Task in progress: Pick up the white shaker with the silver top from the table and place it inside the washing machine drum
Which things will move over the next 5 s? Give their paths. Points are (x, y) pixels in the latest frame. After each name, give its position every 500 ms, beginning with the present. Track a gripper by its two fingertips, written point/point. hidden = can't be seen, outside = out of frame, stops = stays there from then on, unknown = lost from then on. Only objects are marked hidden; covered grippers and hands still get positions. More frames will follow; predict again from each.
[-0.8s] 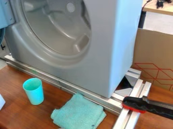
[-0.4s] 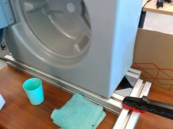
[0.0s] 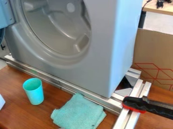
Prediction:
white shaker with silver top: (1, 101) (1, 101) (1, 99) (1, 95) (1, 91) (11, 65) (31, 44) (47, 39) (57, 41) (62, 42) (62, 42)
black robot gripper: outside outside outside outside outside (0, 57)/(5, 62) (16, 44)/(24, 49) (33, 39)/(42, 42) (45, 41)/(54, 44) (49, 44)/(60, 47) (33, 46)/(47, 51)

